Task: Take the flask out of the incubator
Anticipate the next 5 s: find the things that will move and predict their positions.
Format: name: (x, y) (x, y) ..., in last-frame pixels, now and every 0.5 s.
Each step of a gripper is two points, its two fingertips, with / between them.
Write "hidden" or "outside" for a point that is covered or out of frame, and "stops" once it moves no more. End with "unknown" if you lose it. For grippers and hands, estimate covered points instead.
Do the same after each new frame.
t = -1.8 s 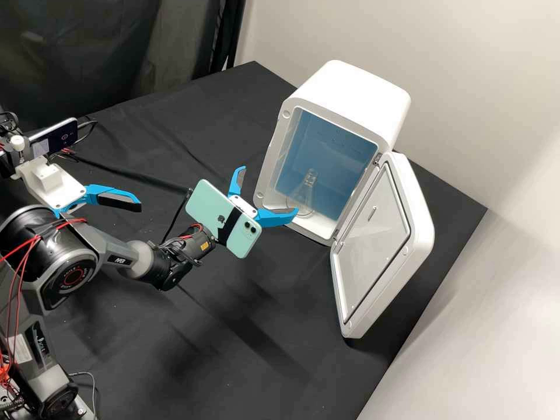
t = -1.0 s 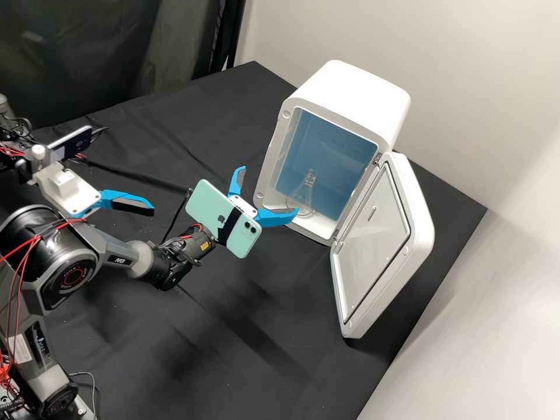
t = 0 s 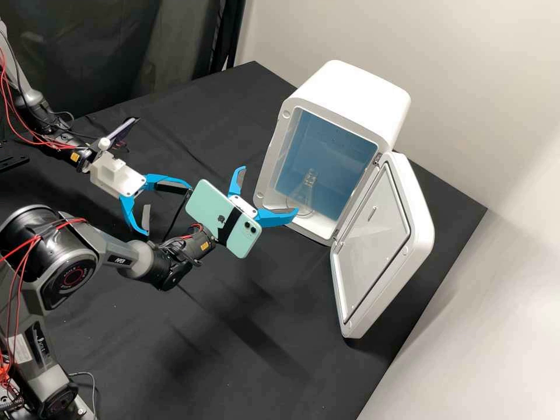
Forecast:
left gripper: (192, 191)/(148, 234) (199, 174)/(163, 218) (204, 163)/(173, 206) (204, 162)/(174, 204) (204, 160)/(173, 202) (203, 159)/(172, 203) (203, 163)/(172, 207) (203, 166)/(172, 211) (204, 164)/(175, 208) stops
right gripper: (244, 166)/(297, 209) (244, 166)/(297, 209) (244, 166)/(297, 209) (244, 166)/(297, 209) (244, 166)/(297, 209) (244, 166)/(297, 209) (244, 166)/(297, 209) (244, 166)/(297, 209) (244, 166)/(297, 209) (244, 166)/(297, 209) (247, 178)/(298, 223)

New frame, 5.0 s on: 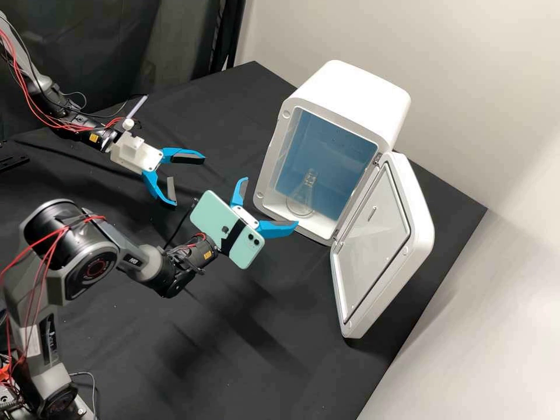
right gripper: (247, 178)/(297, 222) (255, 193)/(302, 238) (263, 197)/(308, 240) (274, 199)/(318, 242) (275, 193)/(319, 234) (284, 188)/(328, 228) (292, 183)/(335, 223) (288, 177)/(332, 213) (283, 174)/(326, 209) (285, 178)/(326, 213) (290, 183)/(330, 220)

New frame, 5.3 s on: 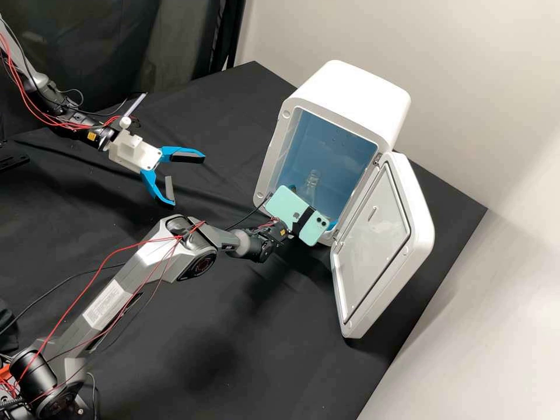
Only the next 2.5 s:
right gripper: (295, 186)/(333, 223) (294, 179)/(334, 215) (293, 170)/(334, 204) (295, 174)/(330, 204) (298, 177)/(327, 200) (302, 179)/(324, 197)

